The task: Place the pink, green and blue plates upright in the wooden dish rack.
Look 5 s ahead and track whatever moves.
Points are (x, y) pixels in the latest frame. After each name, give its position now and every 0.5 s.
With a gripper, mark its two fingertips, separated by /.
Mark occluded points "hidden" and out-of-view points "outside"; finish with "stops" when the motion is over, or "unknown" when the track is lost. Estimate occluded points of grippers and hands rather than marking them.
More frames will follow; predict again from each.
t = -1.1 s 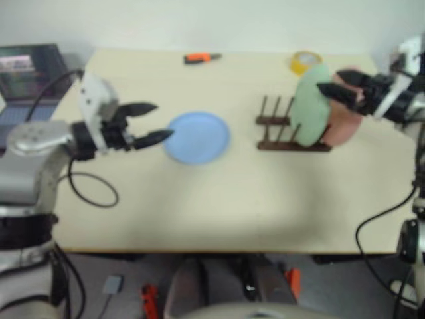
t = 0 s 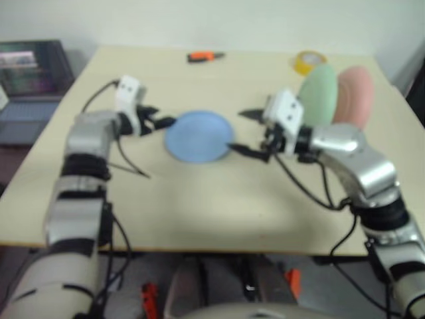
blue plate: (199, 136) (198, 136) (195, 136) (187, 109) (190, 104) (190, 104) (191, 105) (205, 52) (262, 40) (279, 64) (282, 80)
left gripper: (177, 120)/(160, 110) (177, 136)/(166, 133) (171, 124)/(168, 125) (159, 91)/(157, 94) (162, 83)/(158, 86) (159, 80)/(153, 82) (153, 59)/(133, 54) (126, 84)/(102, 67) (143, 118)/(124, 100) (157, 129)/(140, 110) (160, 131)/(144, 113)
right gripper: (226, 144)/(238, 114) (224, 151)/(235, 120) (220, 152)/(231, 121) (204, 152)/(213, 123) (186, 150)/(190, 126) (189, 137)/(191, 134) (190, 136)/(192, 133) (201, 88)/(204, 86) (257, 49)/(260, 47) (275, 64)/(277, 62) (278, 80)/(280, 78)

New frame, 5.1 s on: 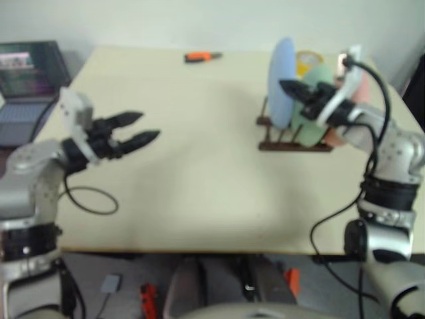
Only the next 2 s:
blue plate: (282, 83) (282, 100) (283, 105) (286, 105) (277, 104)
left gripper: (161, 132)/(144, 114) (161, 132)/(145, 114) (159, 134)/(143, 116) (136, 137)/(119, 116) (108, 142)/(90, 120)
right gripper: (278, 82)/(280, 81) (276, 83)/(286, 81) (297, 85)/(313, 75) (362, 82)/(377, 63) outside

